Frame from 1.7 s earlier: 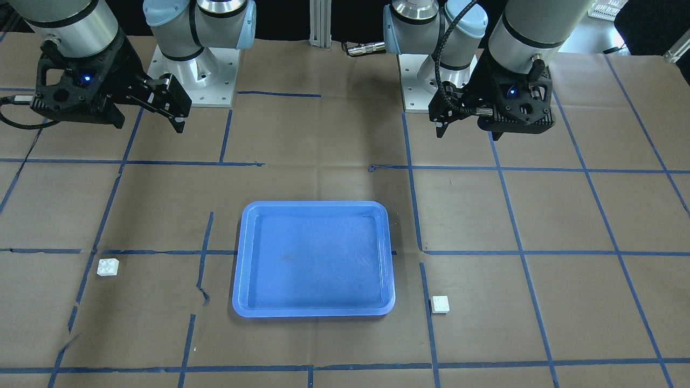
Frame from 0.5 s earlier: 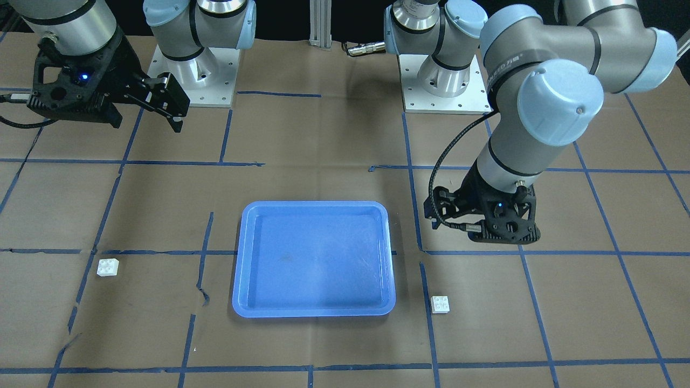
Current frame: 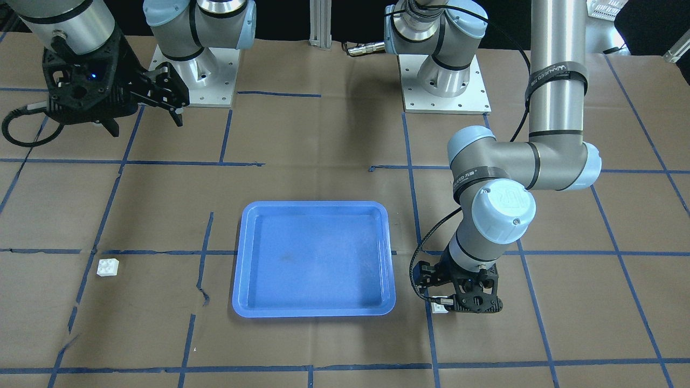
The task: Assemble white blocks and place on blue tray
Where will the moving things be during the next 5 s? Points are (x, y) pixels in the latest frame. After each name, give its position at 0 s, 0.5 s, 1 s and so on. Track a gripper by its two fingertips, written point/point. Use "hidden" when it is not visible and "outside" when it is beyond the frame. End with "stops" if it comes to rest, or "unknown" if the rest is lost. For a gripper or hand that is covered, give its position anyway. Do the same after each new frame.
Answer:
white block: (440, 305) (440, 305) (434, 302) (428, 299) (422, 296) (391, 282) (356, 265) (321, 249) (321, 245) (320, 242) (320, 240)
robot's left gripper: (466, 289)/(423, 287) (459, 299)/(420, 298) (459, 300)/(422, 300) (448, 302)/(432, 302) (441, 297)/(425, 294) (378, 280)/(368, 268) (332, 262)/(331, 249) (326, 256)/(326, 243) (323, 249)/(324, 235) stops
robot's right gripper: (178, 124)/(121, 133) (167, 126)/(116, 156) (115, 135)/(79, 179) (37, 153)/(18, 202) (34, 193)/(19, 242) (38, 229)/(23, 276) (68, 249)/(56, 292) (95, 254)/(86, 294) (104, 252)/(96, 291) (110, 247)/(103, 286) (112, 251)/(106, 280)

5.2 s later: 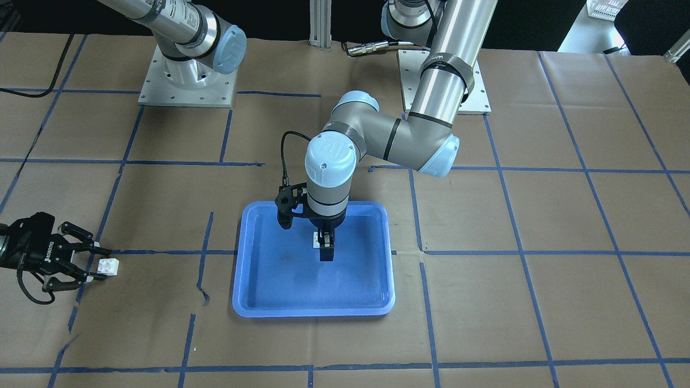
white block: (108, 267) (106, 267) (123, 261) (152, 251) (183, 244) (229, 244) (274, 244) (290, 241) (294, 238) (298, 237) (300, 239)
robot's left gripper: (325, 254)/(324, 221) (337, 224)/(334, 185) (373, 159)/(365, 116) (402, 138)/(381, 99) (451, 146)/(402, 125) (482, 140)/(427, 133) (483, 133)/(429, 129) stops
robot's right gripper: (110, 253)/(105, 279) (108, 259)/(105, 274) (98, 257)/(94, 272) (116, 247)/(112, 263) (187, 236)/(185, 252) (238, 241)/(236, 256) (281, 241)/(277, 255) (294, 230)/(292, 243) (298, 230)/(295, 243) (300, 230)/(297, 243) (303, 234)/(300, 247)

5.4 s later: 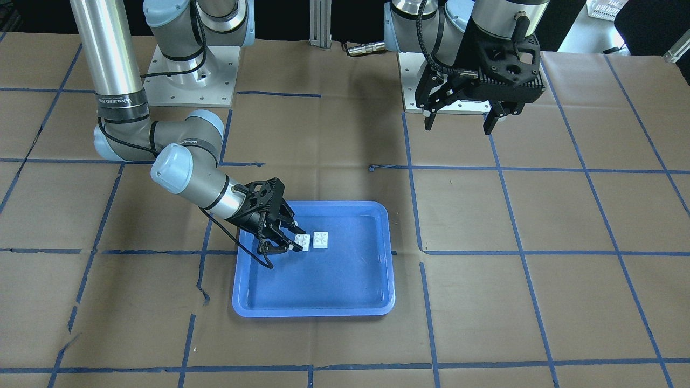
robot's right gripper: (304, 236)/(301, 249) (308, 233)/(305, 246) (308, 233)/(306, 246) (308, 232)/(306, 245) (309, 232)/(307, 245) (309, 232)/(307, 245) (309, 230)/(307, 245) (310, 228)/(306, 247) (308, 226)/(302, 254) (294, 227)/(284, 265) (259, 219)/(244, 260)

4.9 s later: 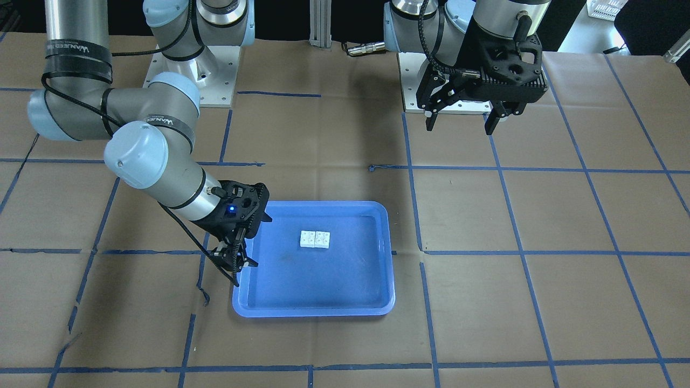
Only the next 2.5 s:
robot's right gripper: (269, 222)/(256, 263) (219, 211)/(189, 251) (172, 204)/(117, 225) (162, 167)/(103, 163) (168, 142)/(110, 135) (171, 141)/(114, 135)

